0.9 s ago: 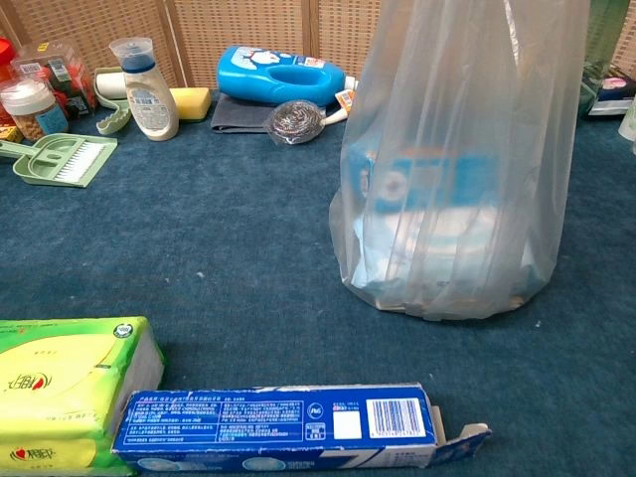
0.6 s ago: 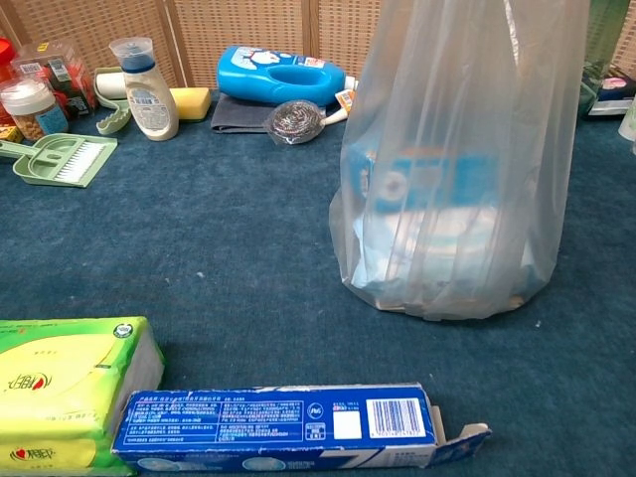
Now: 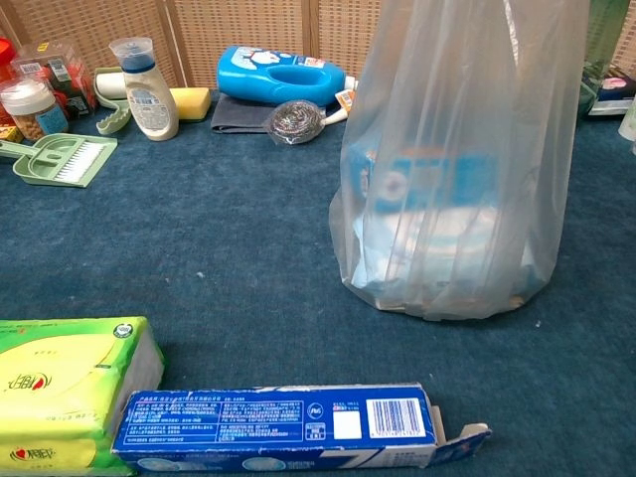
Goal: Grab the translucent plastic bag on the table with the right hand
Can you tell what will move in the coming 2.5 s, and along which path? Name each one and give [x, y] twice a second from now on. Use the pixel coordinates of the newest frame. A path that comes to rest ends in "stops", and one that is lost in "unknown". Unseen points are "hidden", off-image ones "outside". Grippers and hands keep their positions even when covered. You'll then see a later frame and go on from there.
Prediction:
translucent plastic bag with packages inside: [458, 157] [458, 157] [455, 158] [453, 159] [442, 159] [422, 131]

